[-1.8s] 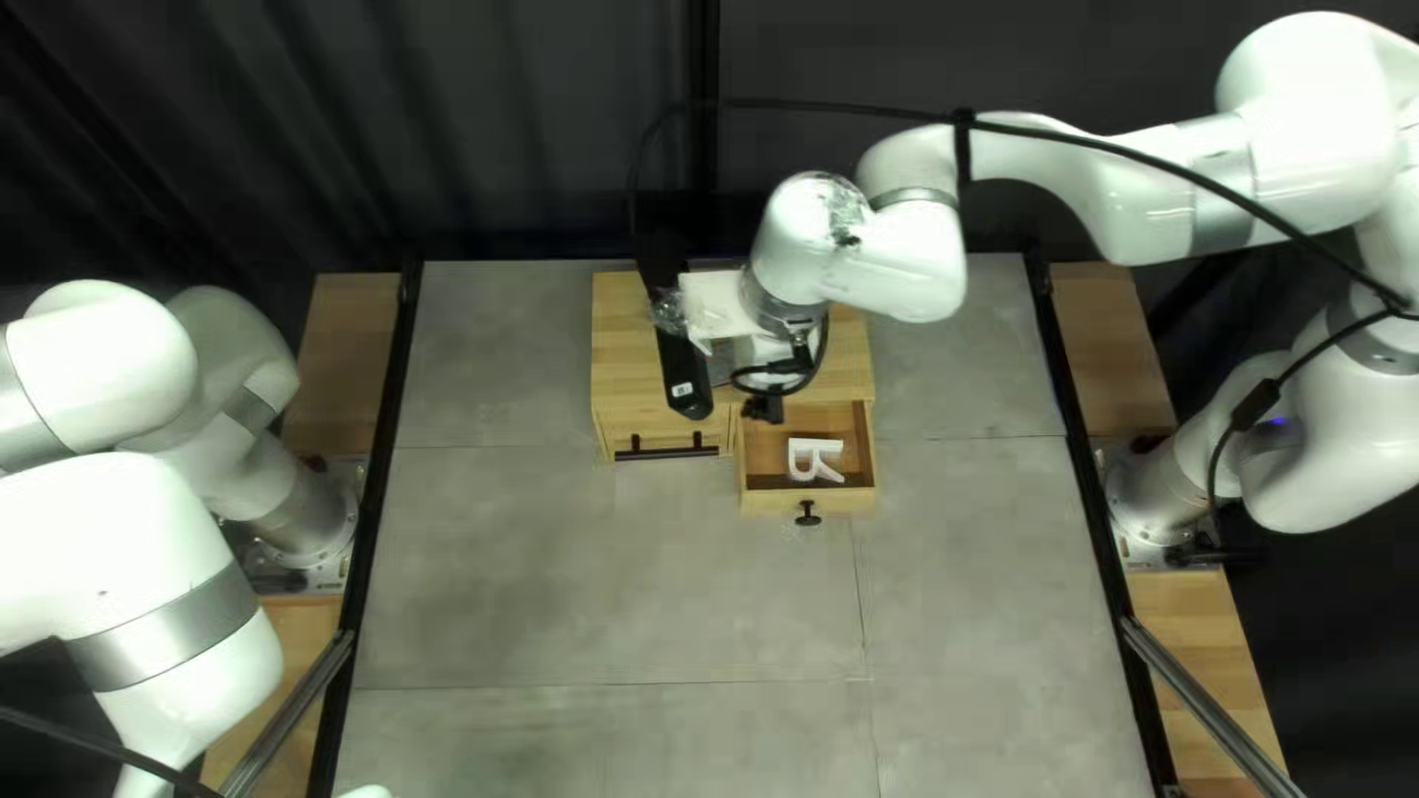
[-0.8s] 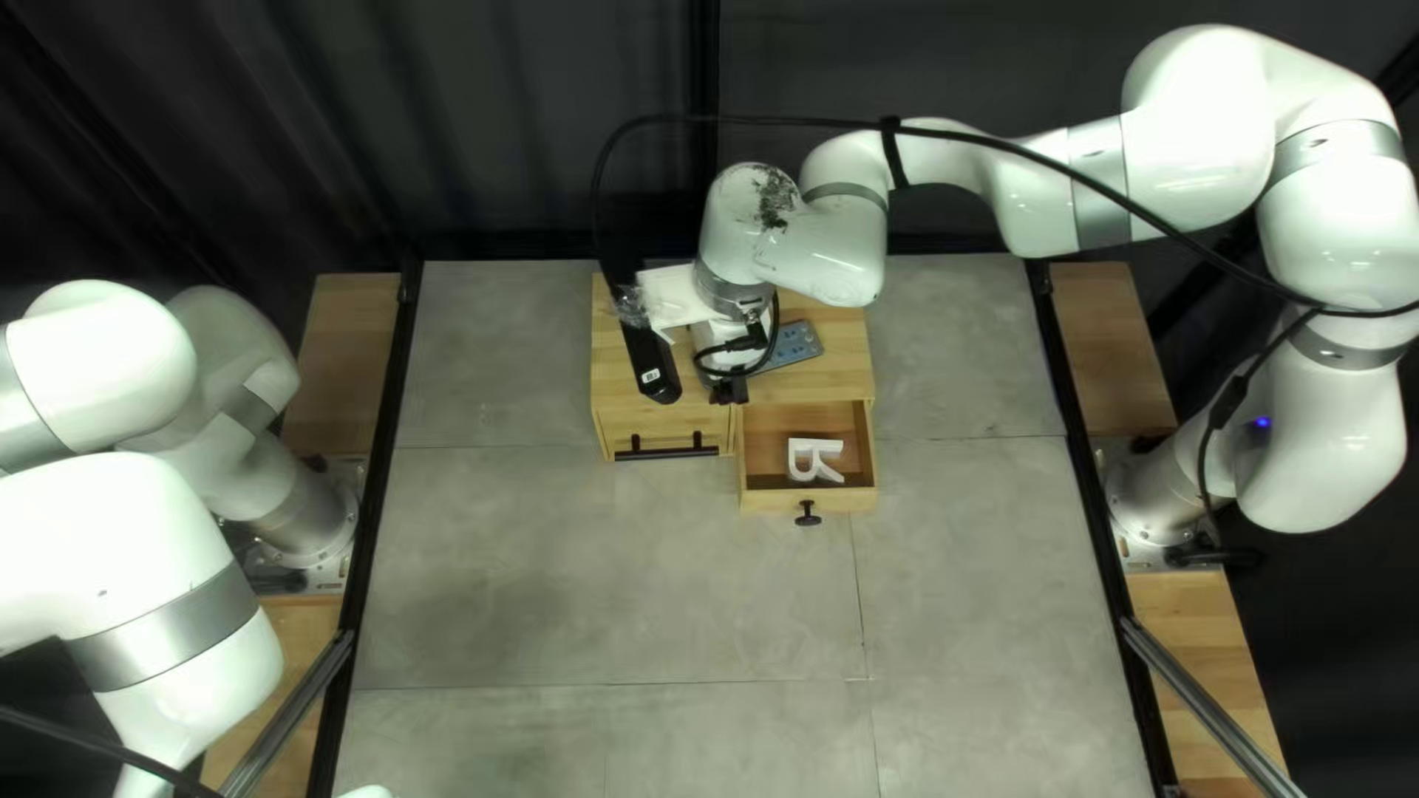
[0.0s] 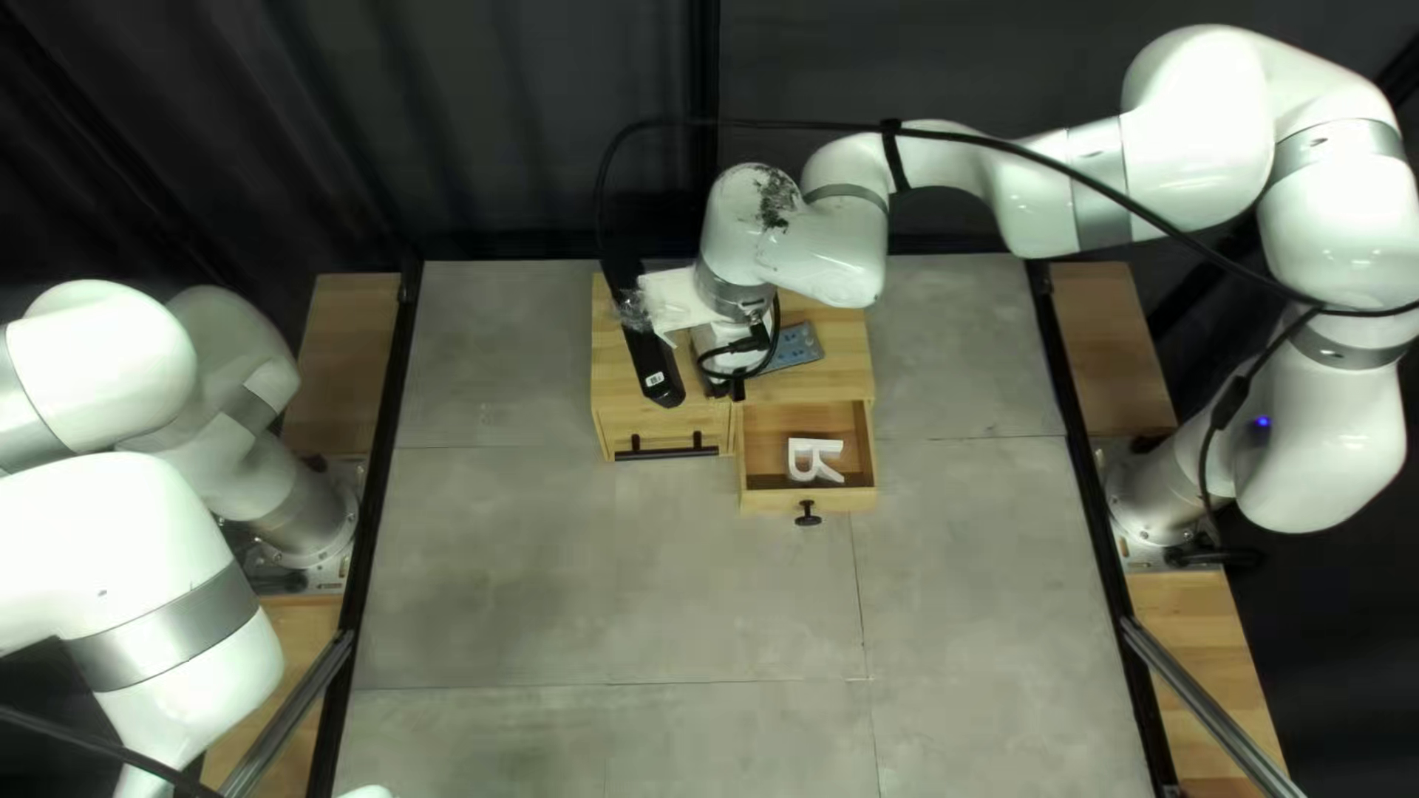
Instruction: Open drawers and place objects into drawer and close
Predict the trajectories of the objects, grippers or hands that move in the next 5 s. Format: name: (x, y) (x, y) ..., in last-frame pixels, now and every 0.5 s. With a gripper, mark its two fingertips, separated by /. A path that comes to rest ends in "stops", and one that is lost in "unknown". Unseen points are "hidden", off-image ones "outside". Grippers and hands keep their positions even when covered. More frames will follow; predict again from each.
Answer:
gray remote control: (763, 352) (774, 368) hidden (778, 452) (767, 484) (759, 486) (756, 489) (766, 494) (774, 493) (780, 483) hidden
right gripper: (721, 341)/(734, 384) (730, 364)/(749, 403) (753, 423)/(784, 457) (752, 467)/(793, 489) (740, 493)/(784, 513) (732, 493)/(777, 515) (732, 492)/(774, 514) (736, 494)/(778, 520) (739, 494)/(782, 521) (746, 482)/(789, 507) (751, 472)/(796, 486)

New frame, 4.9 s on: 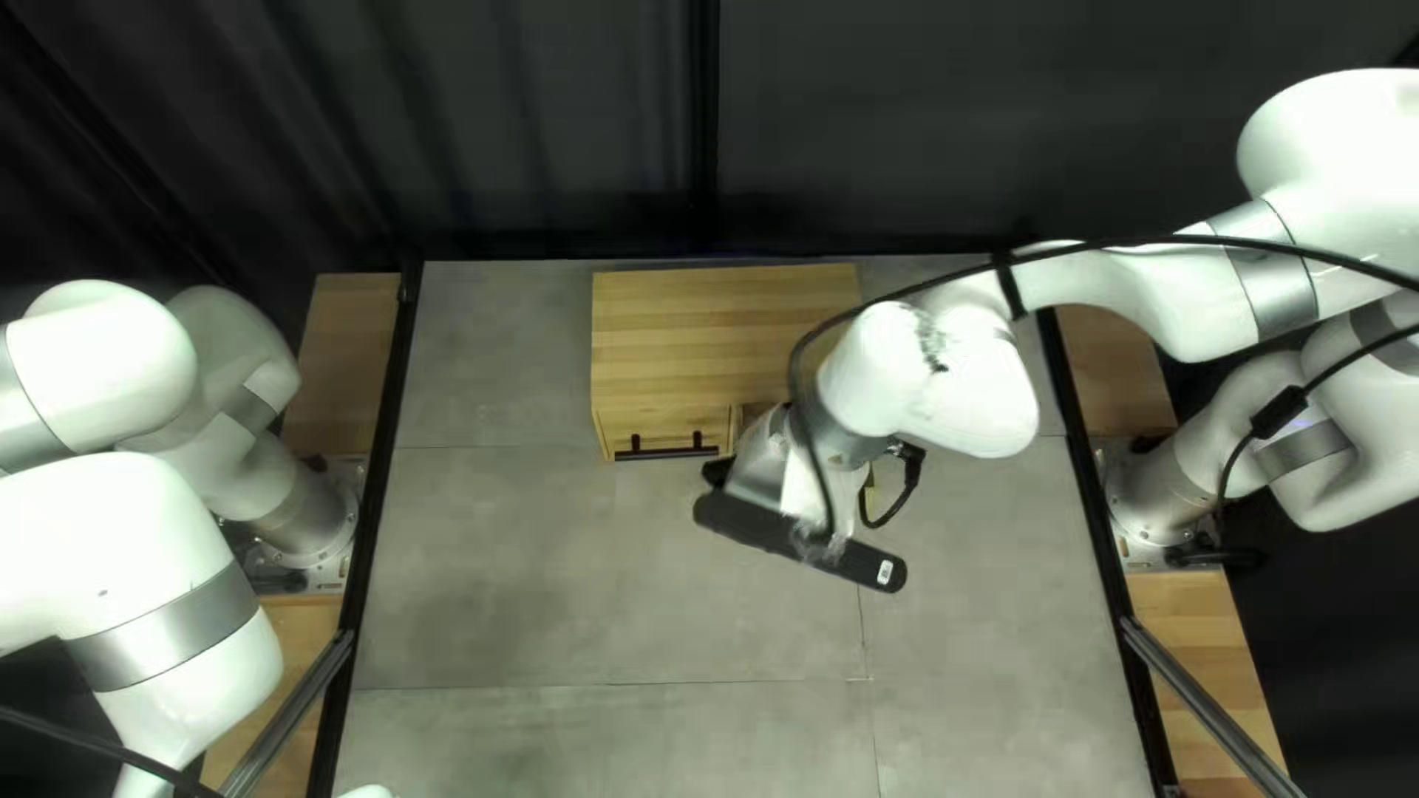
gray remote control: hidden hidden hidden hidden hidden hidden (798, 483) (797, 478) (795, 471) (794, 462) (793, 452)
right gripper: (749, 470)/(794, 485) (755, 477)/(801, 489) (761, 485)/(808, 493) (767, 492)/(816, 496) (768, 496)/(818, 499) (769, 501)/(820, 502) (769, 505)/(822, 505) (768, 503)/(821, 503) (767, 498)/(820, 498) (766, 488)/(817, 489) (765, 477)/(815, 481)

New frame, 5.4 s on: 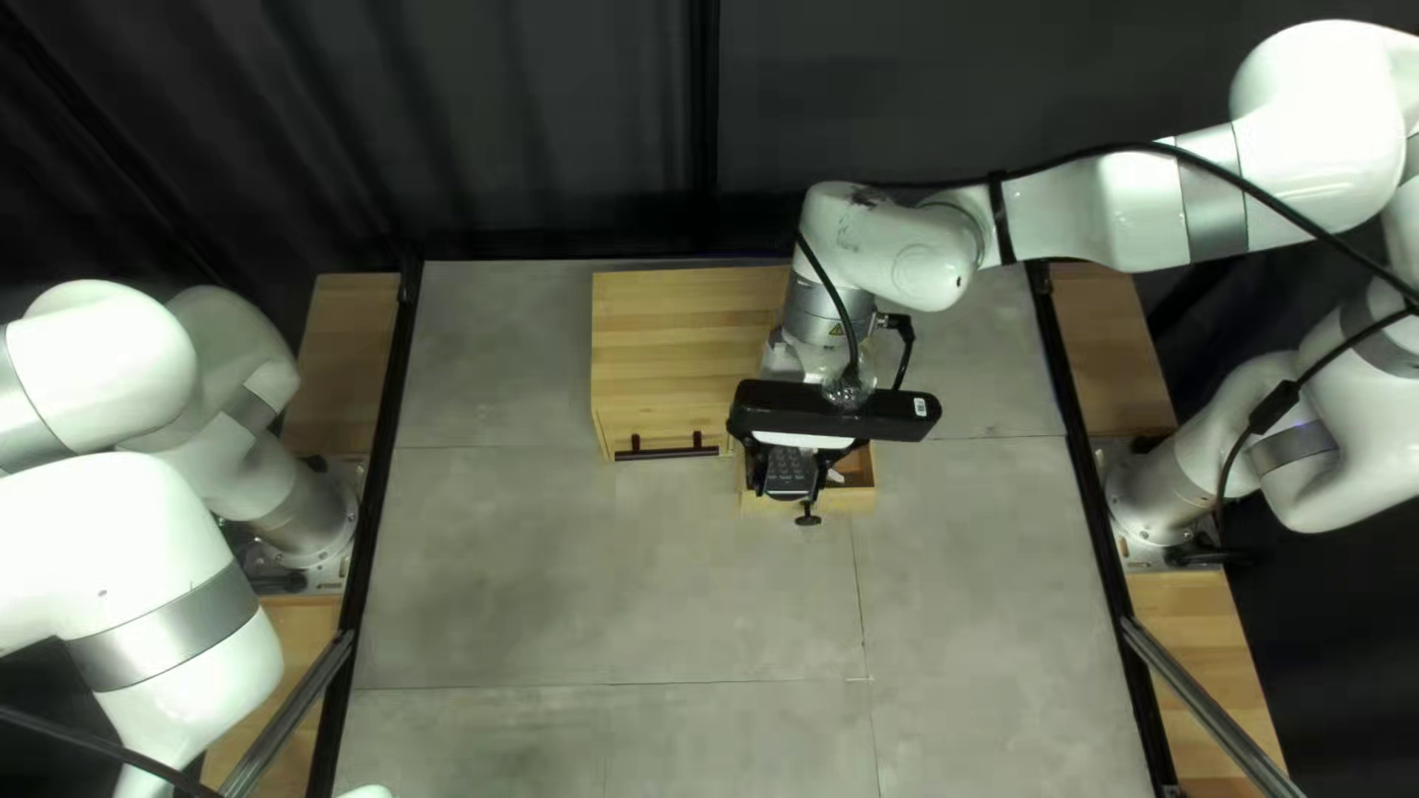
right gripper: (765, 470)/(814, 474) (763, 472)/(812, 476) (766, 469)/(815, 473) (766, 463)/(814, 467) (766, 459)/(813, 462) (767, 459)/(816, 459) (753, 460)/(822, 459) (741, 460)/(836, 459) (742, 459)/(845, 457) (751, 489)/(855, 487) (760, 526)/(864, 524)

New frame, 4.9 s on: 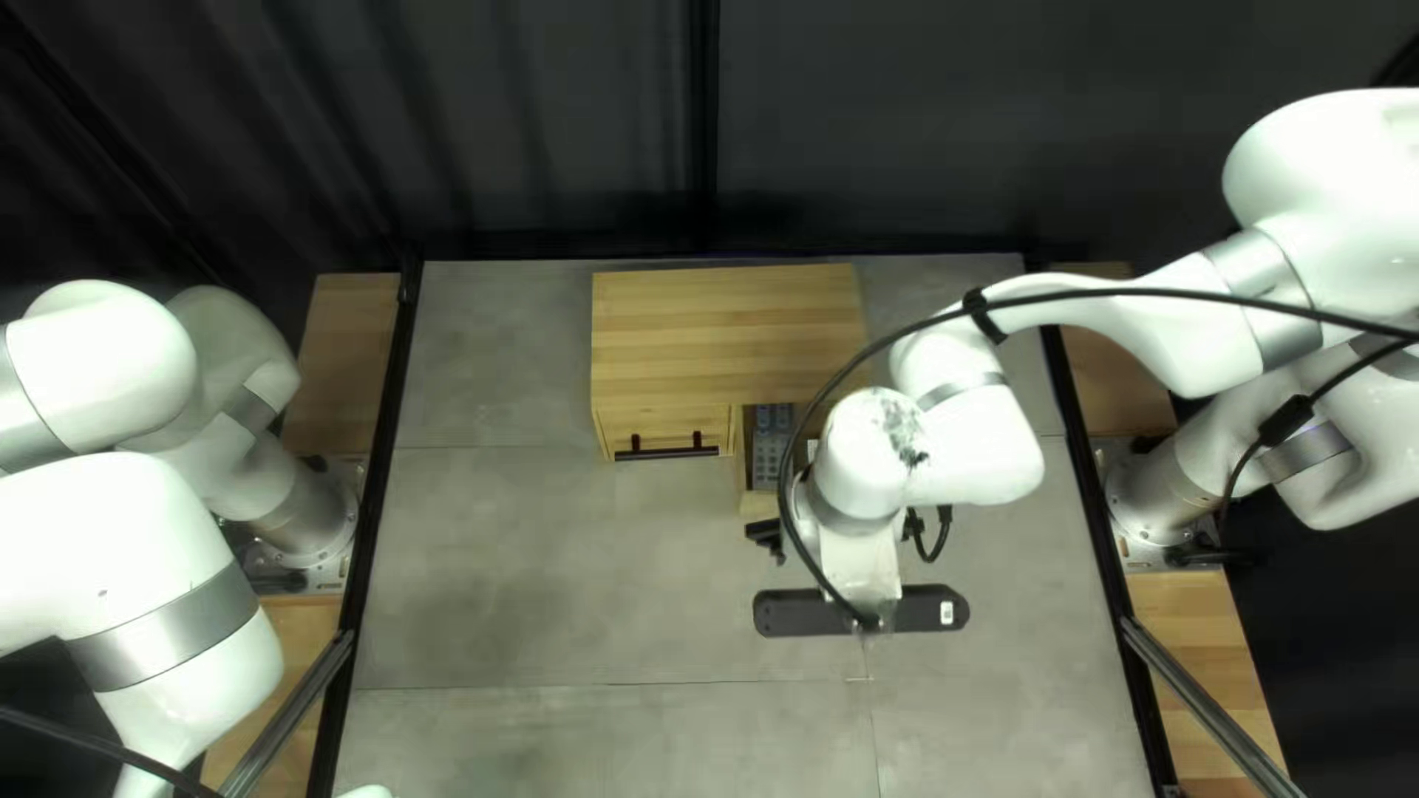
right gripper: (760, 523)/(865, 521) (756, 539)/(860, 537) (752, 552)/(854, 550) (756, 540)/(856, 538) (759, 526)/(857, 524) (763, 522)/(861, 517) (764, 521)/(861, 514) (761, 515)/(859, 508) (759, 508)/(857, 501) (758, 498)/(856, 492) (757, 484)/(854, 480)

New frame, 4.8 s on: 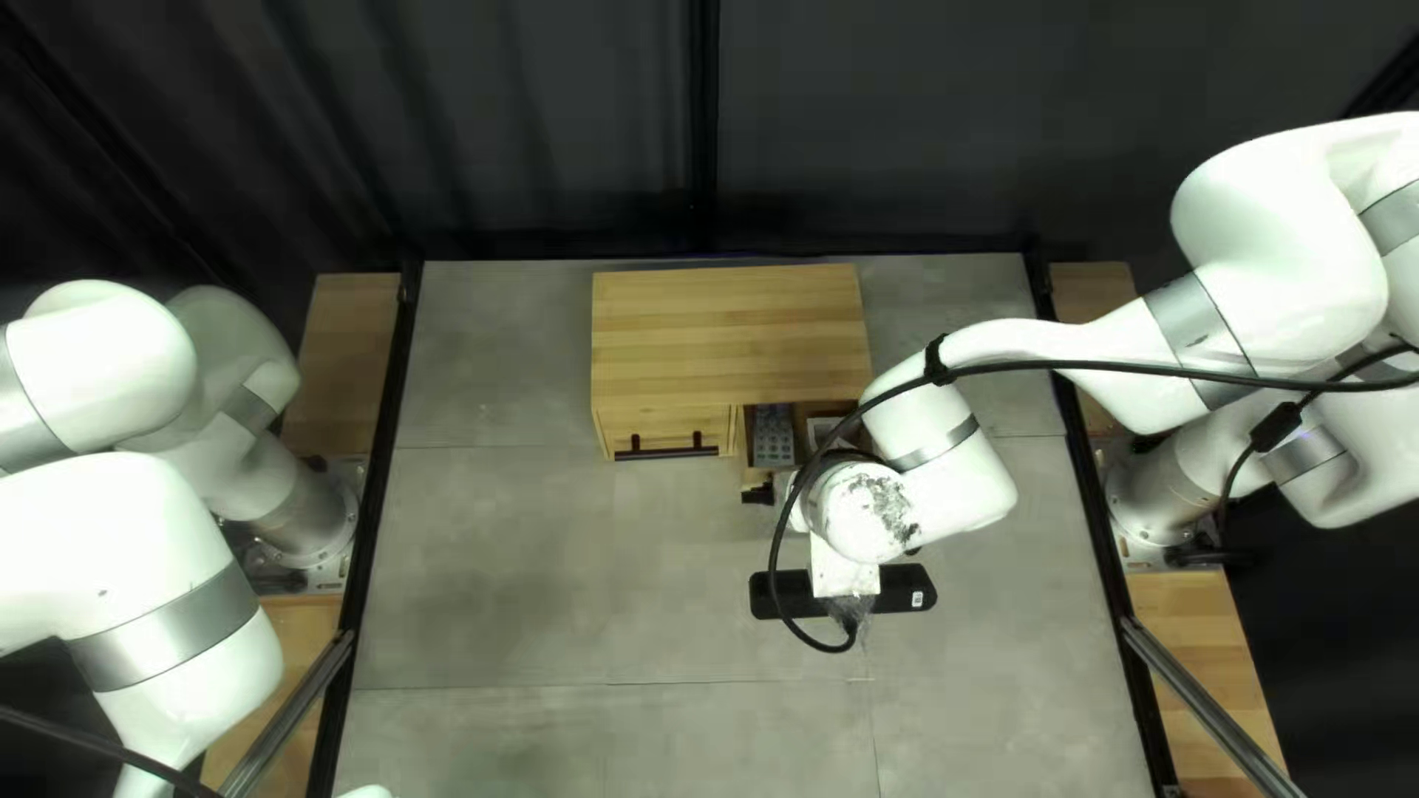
gray remote control: (772, 419) (769, 407) (769, 393) (768, 377) hidden hidden hidden hidden hidden hidden hidden
wooden drawer with black knob: (803, 432) (800, 421) (800, 407) (799, 390) (797, 377) stops
right gripper: (758, 488)/(856, 483) (754, 476)/(851, 472) (754, 462)/(851, 460) (752, 446)/(850, 443) (753, 432)/(849, 430) (754, 423)/(849, 421) (753, 420)/(850, 420) (752, 418)/(852, 421) (778, 389)/(878, 415) (839, 325)/(931, 403) (840, 317)/(929, 406)

